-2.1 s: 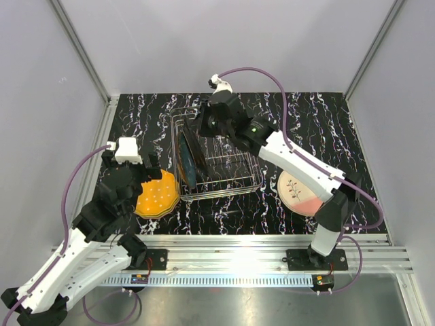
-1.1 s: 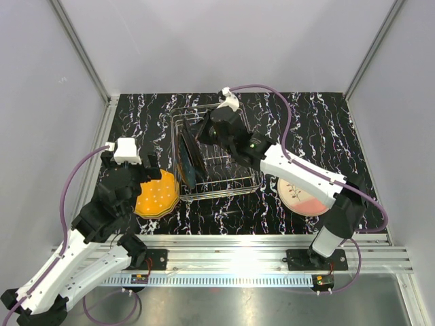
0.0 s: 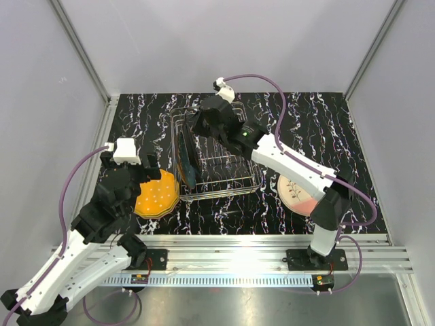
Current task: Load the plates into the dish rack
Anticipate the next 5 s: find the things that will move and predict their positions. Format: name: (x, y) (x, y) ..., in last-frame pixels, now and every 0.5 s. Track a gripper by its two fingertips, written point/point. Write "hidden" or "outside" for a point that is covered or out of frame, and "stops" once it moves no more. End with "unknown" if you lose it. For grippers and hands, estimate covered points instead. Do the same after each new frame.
dark-rimmed plate: (192, 148) (192, 148) (192, 148) (190, 146) (190, 150) (191, 158) stops
robot's right gripper: (189, 121)/(189, 122) (189, 122)/(189, 122) (189, 122)/(189, 122) (188, 120)/(189, 120) (189, 129)/(190, 129) (189, 137)/(191, 138) (184, 129)/(193, 132) (254, 151)/(268, 156) (284, 173)/(296, 180) (276, 177)/(290, 182) (280, 176)/(283, 177)

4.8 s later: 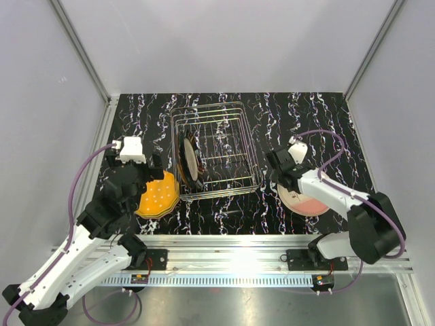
robot's right gripper: (277, 175)/(288, 179) (281, 176)/(281, 176) (283, 173)/(283, 173) (278, 171)/(278, 171) (271, 180)/(271, 180) (272, 180)/(279, 182) (268, 186)/(284, 187) (264, 190)/(281, 189) (264, 184)/(281, 180) (263, 187)/(276, 181) (254, 175)/(267, 170)

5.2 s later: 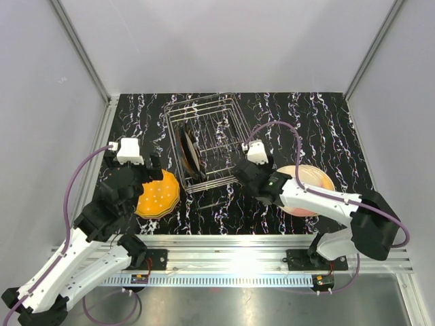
pink and cream plate: (299, 192) (299, 192) (300, 191) (297, 189) (282, 184) (275, 177) (254, 158) (215, 132) (201, 140) (201, 147) (199, 149)
robot's left gripper: (129, 156)/(158, 156) (130, 156)/(158, 157) (131, 156)/(159, 157) (131, 156)/(160, 157) (131, 156)/(160, 157) (130, 156)/(159, 157) (130, 156)/(159, 157) (132, 156)/(161, 157) (134, 156)/(162, 157) (133, 152)/(161, 151) (141, 152)/(167, 148)
robot's right gripper: (256, 174)/(271, 170) (262, 183)/(275, 182) (271, 188)/(281, 187) (280, 184)/(280, 184) (265, 178)/(265, 178) (260, 166)/(260, 166) (259, 139)/(260, 139) (215, 122)/(215, 122) (203, 133)/(203, 133) (203, 135)/(203, 135) (195, 139)/(195, 139)

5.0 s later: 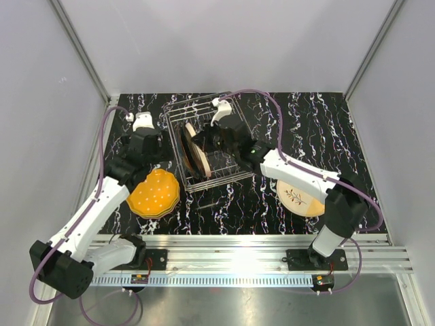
robot's left gripper: (141, 152)/(166, 148) (136, 153)/(161, 148) (134, 153)/(159, 149) (132, 155)/(158, 150) (133, 156)/(158, 151) stops
robot's right gripper: (195, 139)/(195, 139) (191, 135)/(191, 135) (193, 134)/(193, 134) (194, 131)/(194, 131) (195, 128)/(195, 128) (199, 127)/(199, 127) (199, 133)/(199, 133) (190, 129)/(198, 129) (205, 125)/(215, 126) (245, 147)/(256, 148) (250, 154)/(256, 155)

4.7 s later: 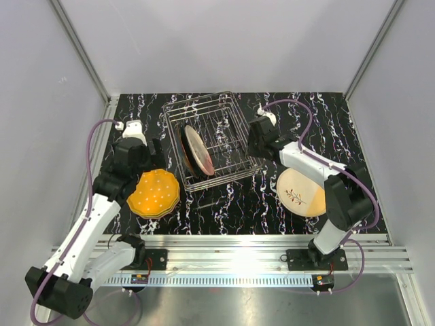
wire dish rack: (213, 141) (213, 141) (213, 141) (215, 143) (220, 145) stops
robot's left gripper: (135, 157)/(161, 154) (134, 157)/(160, 153) (133, 157)/(159, 154) (133, 157)/(159, 153) (135, 157)/(160, 154) (135, 157)/(160, 154) (131, 157)/(157, 153) (102, 162)/(129, 151) (93, 166)/(119, 152) (88, 169)/(113, 153) (89, 168)/(115, 153)
robot's right gripper: (248, 151)/(255, 152) (250, 148)/(262, 149) (255, 154)/(268, 155) (258, 162)/(260, 163) (261, 173)/(263, 174) (258, 169)/(277, 174) (241, 176)/(251, 171) (181, 195)/(186, 184) (164, 209)/(165, 197) (163, 217)/(163, 207) (165, 213)/(165, 207)

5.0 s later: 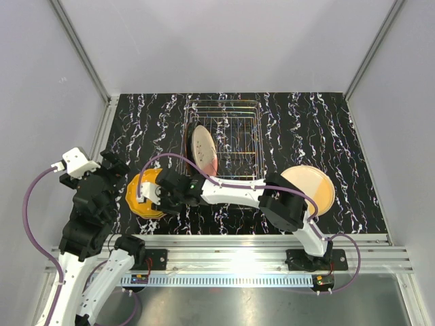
orange dotted plate: (153, 192) (152, 192) (150, 192) (146, 193) (148, 199) (155, 204) (173, 210) (207, 184) (230, 161) (229, 151) (220, 143)
robot's right gripper: (165, 213)/(165, 207) (158, 214)/(158, 213) (152, 209)/(152, 209) (144, 203)/(144, 203) (144, 204)/(144, 204) (151, 205)/(151, 205) (170, 210)/(170, 210) (202, 189)/(202, 189) (235, 152)/(235, 152) (226, 138)/(226, 138) (219, 130)/(219, 130)

